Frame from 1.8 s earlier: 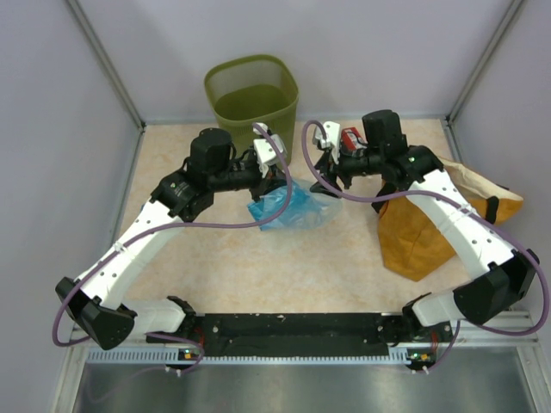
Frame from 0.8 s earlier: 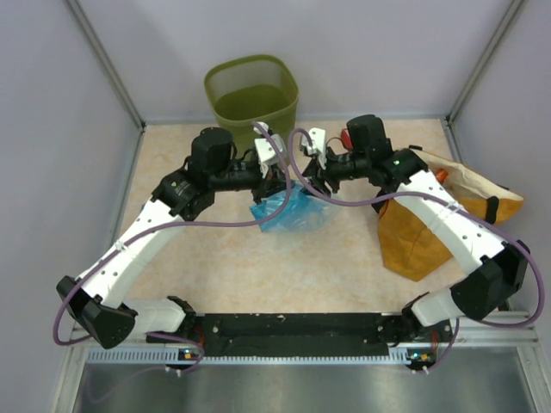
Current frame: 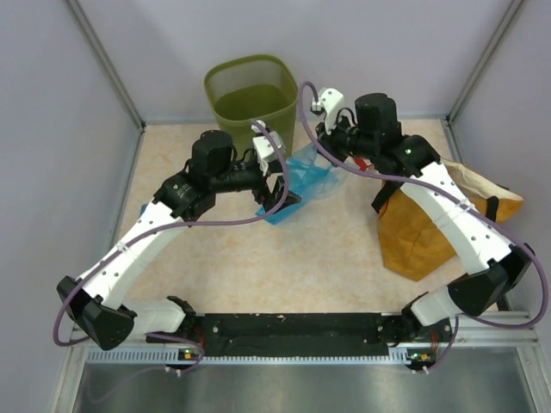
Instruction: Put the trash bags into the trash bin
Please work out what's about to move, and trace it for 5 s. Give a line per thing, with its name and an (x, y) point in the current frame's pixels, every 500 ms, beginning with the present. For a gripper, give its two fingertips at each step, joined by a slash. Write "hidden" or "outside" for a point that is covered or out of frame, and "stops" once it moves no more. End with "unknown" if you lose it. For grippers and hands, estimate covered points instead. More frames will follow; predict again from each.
translucent blue trash bag: (301, 183) (311, 180) (318, 172) (323, 163) (333, 163) (345, 159) (359, 150) (355, 151) (350, 160) (343, 164) (331, 166)
robot's left gripper: (288, 170)/(301, 198) (306, 171)/(321, 197) (305, 167)/(305, 167) (281, 152)/(281, 152) (260, 148)/(276, 166) (270, 157)/(293, 182) (285, 172)/(306, 193) (299, 140)/(321, 161) (320, 136)/(343, 160) (320, 139)/(338, 157) (320, 148)/(320, 148)
robot's right gripper: (313, 149)/(314, 148) (317, 143)/(318, 142) (330, 137)/(330, 136) (349, 128)/(349, 128) (375, 119)/(375, 119) (377, 117)/(378, 117) (381, 89)/(382, 89) (368, 99)/(369, 99) (359, 110)/(359, 109) (356, 116)/(356, 116) (349, 126)/(362, 117)

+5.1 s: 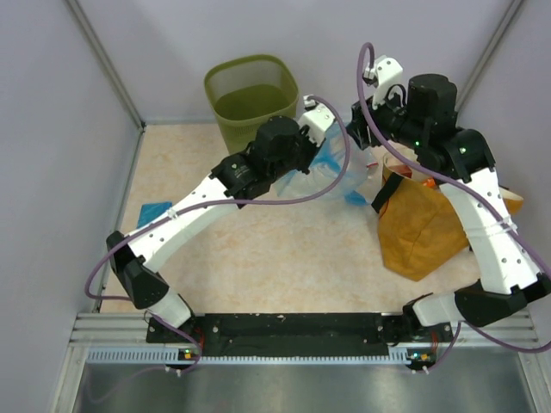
translucent blue trash bag: (329, 166) (307, 159) (298, 153) (297, 161) (290, 162) (281, 161) (275, 157) (287, 151) (290, 167) (286, 169) (275, 182)
robot's left gripper: (316, 145)/(316, 145) (291, 130)/(291, 130) (299, 137)/(299, 137) (297, 143)/(297, 143) (286, 137)/(286, 137) (270, 127)/(270, 127) (265, 125)/(265, 125) (282, 112)/(282, 112) (287, 133)/(287, 133) (280, 132)/(280, 132) (267, 117)/(267, 117)
robot's right gripper: (348, 127)/(364, 116) (335, 163)/(349, 141) (283, 213)/(285, 184) (277, 193)/(277, 179) (277, 199)/(277, 199) (289, 257)/(289, 256) (285, 241)/(284, 223) (272, 225)/(271, 199) (272, 196)/(271, 190) (270, 206)/(270, 206) (281, 252)/(281, 251)

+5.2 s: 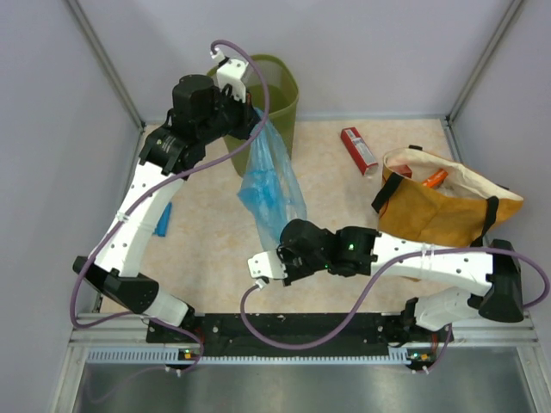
translucent blue trash bag: (271, 188) (267, 188) (261, 184) (244, 182) (218, 194) (192, 201) (176, 202) (172, 202) (180, 199) (186, 199) (190, 197)
green mesh trash bin: (253, 110) (253, 110) (253, 110) (253, 110) (253, 110) (253, 110) (253, 110) (260, 107) (271, 100) (281, 114) (292, 163)
robot's left gripper: (260, 116)/(260, 116) (251, 110)/(251, 110) (250, 115)/(250, 115) (223, 120)/(223, 120) (184, 128)/(184, 128) (163, 124)/(163, 124) (157, 124)/(157, 124) (157, 124)/(157, 124) (159, 124)/(159, 124) (161, 125)/(161, 125) (166, 122)/(166, 122)
robot's right gripper: (284, 263)/(283, 263) (283, 278)/(283, 277) (282, 275)/(276, 251) (280, 235)/(280, 202) (268, 138)/(279, 103) (255, 132)/(260, 99) (259, 127)/(261, 97) (260, 128)/(260, 114) (264, 135)/(264, 133) (274, 142)/(274, 141) (288, 180)/(288, 179)

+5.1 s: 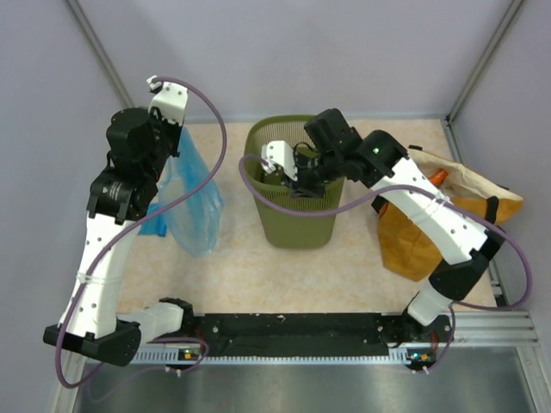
translucent blue trash bag: (191, 196) (195, 192) (197, 186) (188, 152) (203, 146) (238, 150) (266, 153) (291, 163) (306, 174) (309, 178) (306, 179)
green mesh trash bin: (294, 178) (292, 188) (290, 195) stops
robot's left gripper: (169, 123)/(169, 123) (171, 116)/(171, 116) (172, 116)/(172, 116) (163, 83)/(163, 83) (150, 26)/(150, 26) (233, 11)/(233, 11) (288, 32)/(288, 32) (304, 47)/(304, 47) (311, 74)/(311, 74) (306, 81)/(306, 81) (296, 93)/(296, 93)
robot's right gripper: (290, 195)/(290, 194) (286, 220)/(286, 219) (282, 231)/(282, 229) (280, 227)/(283, 194) (311, 171)/(325, 140) (336, 162)/(357, 133) (345, 161)/(369, 132) (350, 159)/(375, 127) (347, 170)/(365, 132) (315, 162)/(328, 138) (328, 144)/(329, 144)

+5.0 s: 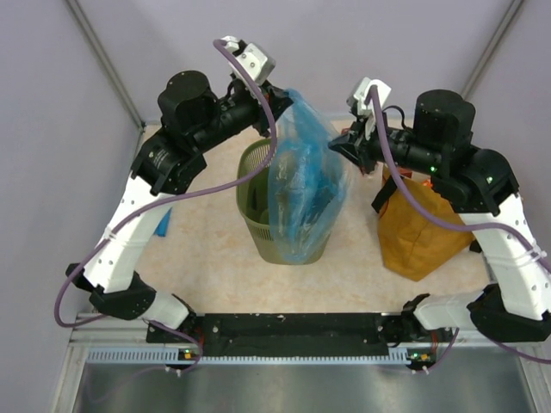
translucent blue trash bag: (306, 179) (316, 174) (323, 177) (325, 182) (309, 203) (295, 217) (294, 221) (296, 223) (295, 223) (294, 218) (295, 217)
robot's left gripper: (295, 95)/(296, 95) (264, 104)/(290, 138) (289, 154)/(302, 188) (299, 178)/(299, 178) (255, 190)/(255, 190) (233, 194)/(233, 194) (227, 202)/(227, 202) (232, 212)/(232, 212) (232, 206)/(238, 223) (231, 205)/(238, 223) (233, 200)/(240, 217)
robot's right gripper: (329, 144)/(329, 143) (337, 130)/(338, 129) (343, 125)/(343, 124) (348, 126)/(348, 125) (347, 170)/(347, 170) (344, 189)/(345, 189) (346, 198)/(347, 197) (343, 200)/(344, 199) (339, 207)/(343, 195) (339, 218)/(350, 188) (338, 227)/(347, 197)

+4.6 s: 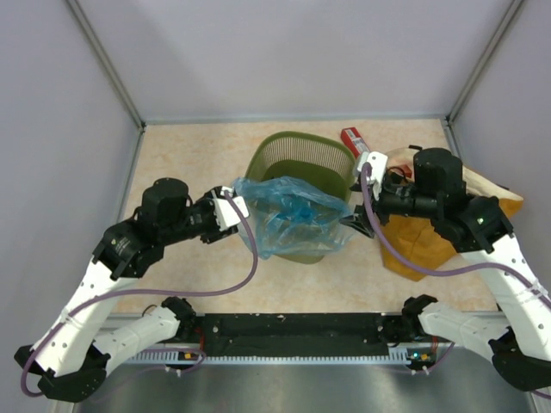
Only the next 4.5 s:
robot's left gripper: (231, 204)/(238, 222) (232, 199)/(239, 215) (225, 184)/(235, 199) (222, 169)/(234, 182) (221, 152)/(235, 163) (220, 142)/(237, 154) (216, 144)/(232, 166) (249, 181)/(255, 205) (254, 182)/(257, 196) (257, 183)/(257, 183)
robot's right gripper: (340, 219)/(351, 188) (337, 228)/(345, 197) (341, 223)/(351, 192) (351, 217)/(363, 185) (356, 211)/(370, 179) (358, 203)/(375, 171) (356, 202)/(373, 169) (353, 202)/(369, 169) stops

